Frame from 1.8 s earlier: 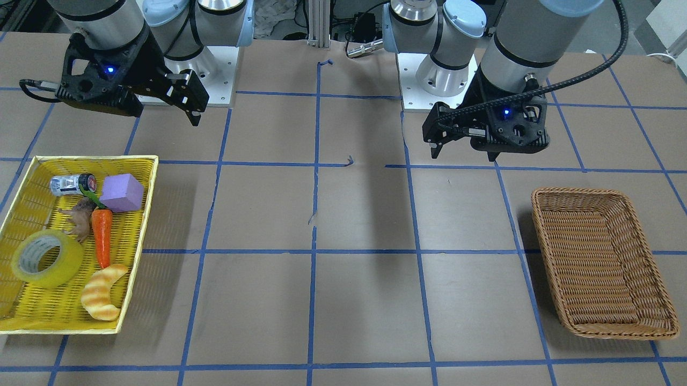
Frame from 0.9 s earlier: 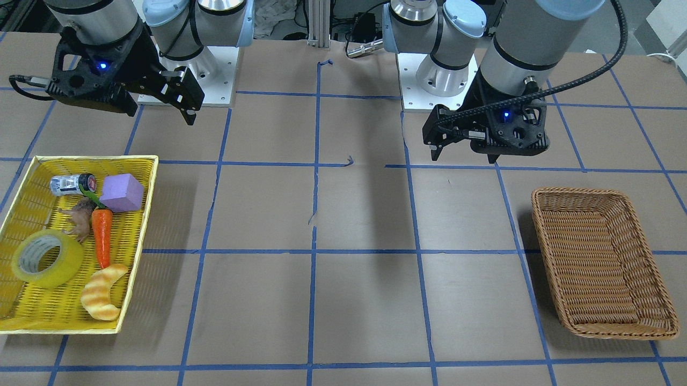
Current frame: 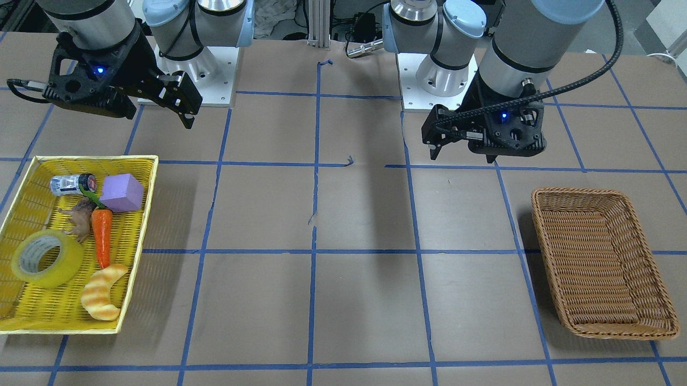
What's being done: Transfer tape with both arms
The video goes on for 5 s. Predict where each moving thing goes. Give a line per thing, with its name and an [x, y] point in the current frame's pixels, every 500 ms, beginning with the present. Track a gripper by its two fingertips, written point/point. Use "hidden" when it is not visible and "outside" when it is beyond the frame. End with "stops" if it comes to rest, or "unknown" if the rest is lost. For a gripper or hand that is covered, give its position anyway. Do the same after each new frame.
yellow tape roll: [47, 258] [47, 258] [47, 258] [47, 258] [47, 258] [45, 259] [38, 260] [60, 259] [150, 252] [240, 246] [301, 231]
small can: [72, 184] [72, 184] [72, 184] [72, 184] [72, 184] [70, 185] [63, 189] stops
robot's right gripper: [188, 124]/[135, 115] [187, 125]/[134, 116] [140, 146]/[88, 132] [60, 217]/[13, 204] [67, 258]/[24, 251] [80, 268]/[40, 262] [66, 270]/[48, 266] [49, 259]/[39, 257] [96, 252]/[86, 249] [245, 251]/[236, 246] [339, 227]/[332, 222]

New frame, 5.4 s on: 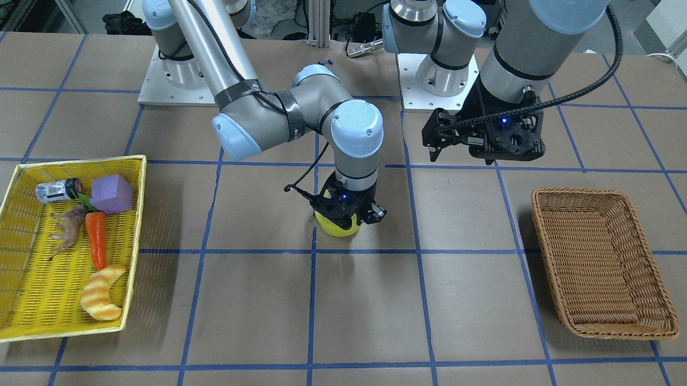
yellow tape roll: [338, 217] [351, 224] [351, 223] [351, 221] [351, 221] [351, 221] [351, 221] [360, 227] [388, 236] [492, 233] [581, 228]
robot's left gripper: [482, 163]/[432, 160] [480, 163]/[432, 160] [454, 164]/[408, 159] [423, 178]/[383, 172] [417, 206]/[379, 202] [395, 224]/[357, 221] [381, 227]/[345, 224] [372, 228]/[349, 225] [411, 241]/[402, 239] [512, 242]/[502, 240] [610, 230]/[600, 229]
robot's right gripper: [361, 218]/[353, 213] [357, 217]/[338, 207] [238, 221]/[198, 208] [158, 184]/[107, 170] [161, 164]/[109, 154] [167, 151]/[114, 148] [172, 146]/[119, 144] [168, 143]/[114, 139] stops

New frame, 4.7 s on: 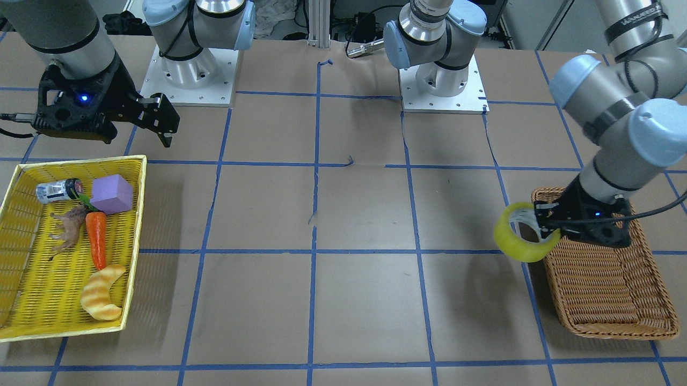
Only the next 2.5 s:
yellow tape roll: [526, 232] [598, 228] [599, 244] [600, 260] stops
robot's left gripper: [551, 237]/[541, 235] [623, 235]/[613, 233] [629, 262]/[618, 260] [636, 266]/[600, 262] [624, 241]/[577, 238] [542, 194]/[493, 194]

